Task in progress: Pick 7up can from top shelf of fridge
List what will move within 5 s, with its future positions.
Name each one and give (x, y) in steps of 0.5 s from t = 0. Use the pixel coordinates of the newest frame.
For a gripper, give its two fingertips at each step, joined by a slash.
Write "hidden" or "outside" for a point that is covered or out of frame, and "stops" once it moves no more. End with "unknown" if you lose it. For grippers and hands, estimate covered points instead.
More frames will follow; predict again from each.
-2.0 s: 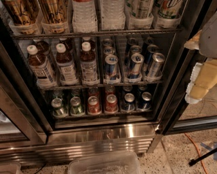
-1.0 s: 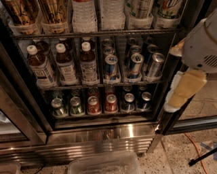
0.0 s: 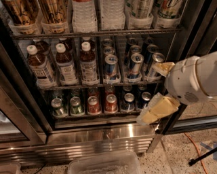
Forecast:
robot gripper with yellow fingers: (139, 122)/(153, 67) (130, 117)/(152, 68) (120, 111)/(151, 70) (110, 96)/(152, 62) (104, 77)/(155, 51) (110, 76)/(162, 53) (107, 78)/(160, 58) (107, 75)/(160, 55) (107, 71)/(160, 52) (110, 66)/(163, 49) (117, 60)/(174, 44)

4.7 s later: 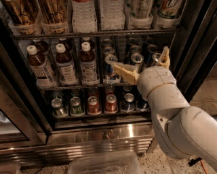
robot gripper with yellow fingers: (112, 65)/(166, 48) (120, 58)/(177, 43) (126, 53)/(185, 40) (130, 52)/(187, 39) (132, 51)/(189, 38) (133, 50)/(192, 36) (135, 50)/(194, 34) (136, 47)/(198, 32) (136, 45)/(200, 32) (134, 45)/(201, 31) (136, 45)/(202, 32)

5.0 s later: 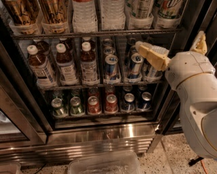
robot gripper with yellow fingers: (136, 45)/(202, 32) (142, 43)/(203, 33) (146, 40)/(197, 32) (155, 36)/(186, 31) (158, 33)/(184, 29) (158, 31)/(186, 27) (158, 29)/(188, 25) (158, 23)/(190, 18) (158, 16)/(191, 11) (156, 12)/(187, 7) (154, 6)/(184, 1)

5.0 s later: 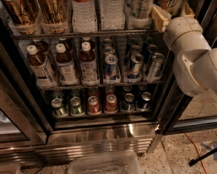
white and green 7up can: (170, 8) (169, 8) (169, 8) (169, 8) (169, 8) (171, 4) (173, 1) (175, 0) (177, 0) (180, 2) (182, 6)
robot gripper with yellow fingers: (154, 6)/(184, 1) (155, 5)/(183, 1) (156, 5)/(182, 1) (156, 5)/(182, 1) (156, 5)/(182, 1) (157, 2)/(184, 0) (158, 0)/(186, 0) (160, 0)/(188, 0) (161, 0)/(190, 0) (164, 1)/(194, 0) (165, 4)/(196, 0)

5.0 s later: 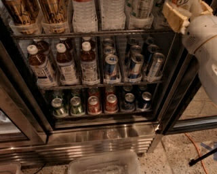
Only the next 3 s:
white and green 7up can: (182, 6) (173, 12) (163, 19) (164, 29) (163, 32) (155, 42) (145, 58)
robot gripper with yellow fingers: (165, 4)/(196, 0) (158, 14)/(184, 3) (151, 24)/(172, 7) (153, 37)/(171, 21) (153, 41)/(171, 25) (144, 51)/(162, 34) (135, 68)/(153, 49)

